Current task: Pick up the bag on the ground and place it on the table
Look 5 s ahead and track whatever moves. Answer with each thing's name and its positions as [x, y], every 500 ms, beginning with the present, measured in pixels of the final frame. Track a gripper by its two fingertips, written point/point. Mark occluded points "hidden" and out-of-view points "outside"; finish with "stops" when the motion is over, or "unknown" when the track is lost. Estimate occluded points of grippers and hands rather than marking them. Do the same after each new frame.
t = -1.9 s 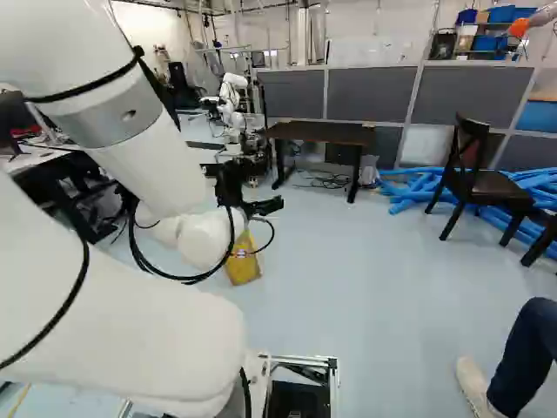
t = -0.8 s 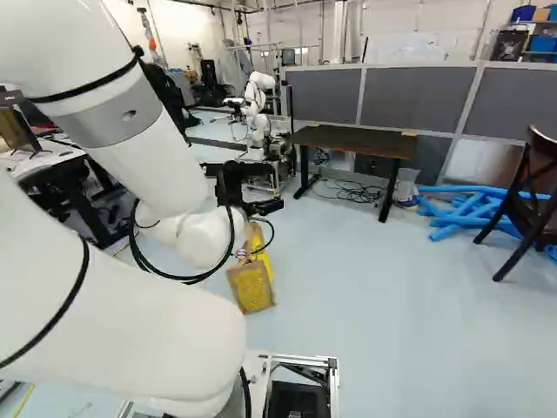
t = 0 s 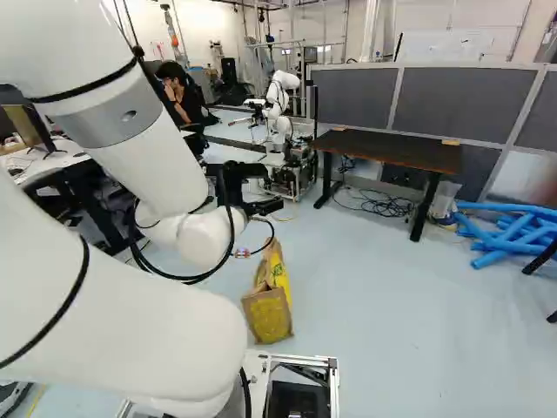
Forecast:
black robot gripper: [278, 209]/[207, 212] [278, 209]/[207, 212] [279, 209]/[209, 212] [281, 211]/[217, 215] [285, 218]/[226, 221] [287, 226]/[234, 229] [288, 234]/[241, 236] [289, 242]/[245, 244] [289, 249]/[249, 251] [288, 256]/[251, 257] [287, 259]/[252, 261]

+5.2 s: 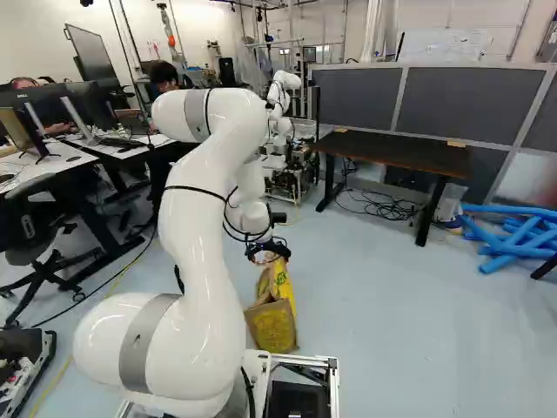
black robot gripper: [287, 260]/[252, 262] [288, 264]/[253, 265] [288, 268]/[254, 270] [288, 273]/[255, 275] [288, 277]/[256, 280] [287, 281]/[258, 284] [285, 285]/[262, 288] [280, 287]/[267, 289] [275, 286]/[270, 287] [274, 284]/[270, 285] [274, 280]/[270, 281]

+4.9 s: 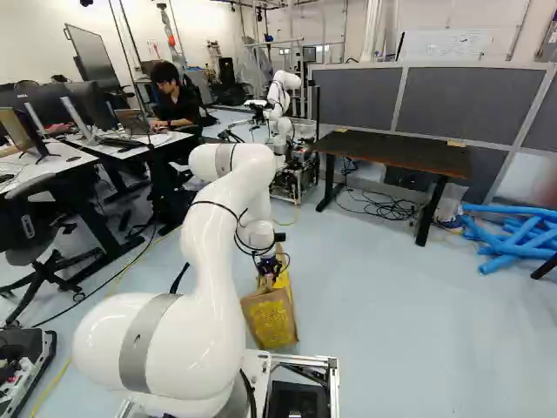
brown and yellow tote bag: [271, 300] [270, 297] [268, 297] [266, 301] [264, 302] [263, 297] [262, 294] [261, 291] [259, 289] [258, 286] [256, 283]
black robot gripper: [274, 280]/[270, 281] [273, 277]/[269, 277] [271, 276]/[267, 277] [269, 279]/[264, 280] [266, 280]/[262, 281] [265, 275]/[261, 276] [264, 271]/[259, 272] [262, 267]/[258, 268] [260, 263]/[256, 264] [260, 259]/[255, 260] [260, 255]/[254, 256]

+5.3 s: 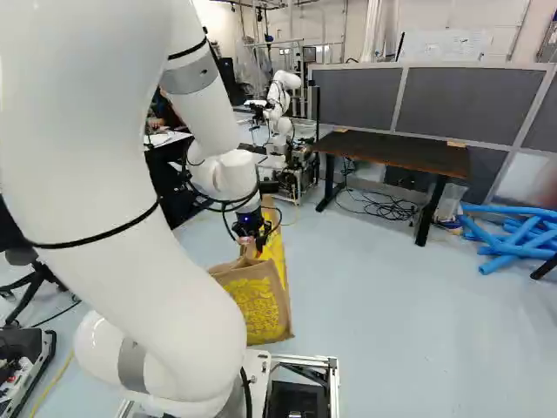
brown and yellow tote bag: [255, 281] [253, 275] [250, 268] [249, 261] [249, 254] [248, 245] [246, 234] [243, 226] [240, 218] [239, 213] [239, 212]
black robot gripper: [259, 253]/[254, 254] [260, 247]/[255, 247] [260, 240]/[255, 241] [261, 232]/[255, 233] [261, 225]/[256, 225] [262, 214]/[256, 215] [262, 202]/[255, 203] [260, 190]/[253, 191] [258, 178]/[251, 179] [258, 172]/[251, 172] [258, 171]/[251, 172]

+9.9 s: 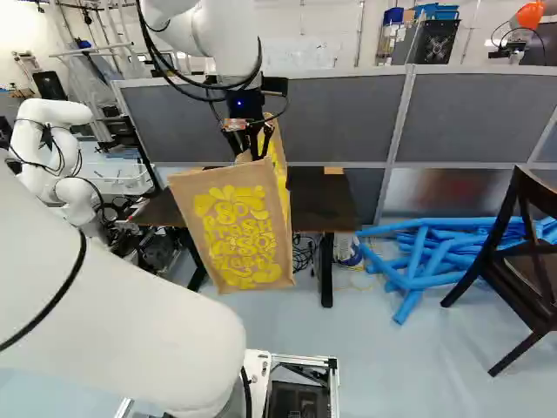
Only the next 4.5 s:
brown and yellow tote bag: [239, 212] [240, 212] [243, 208] [251, 204] [257, 203] [265, 199] [268, 202] stops
black robot gripper: [258, 171]/[251, 172] [258, 170]/[251, 171] [260, 167]/[254, 168] [265, 162]/[259, 163] [270, 162]/[265, 162] [276, 164]/[271, 165] [280, 165]/[270, 167] [285, 165]/[267, 167] [289, 161]/[260, 163] [294, 157]/[253, 159]

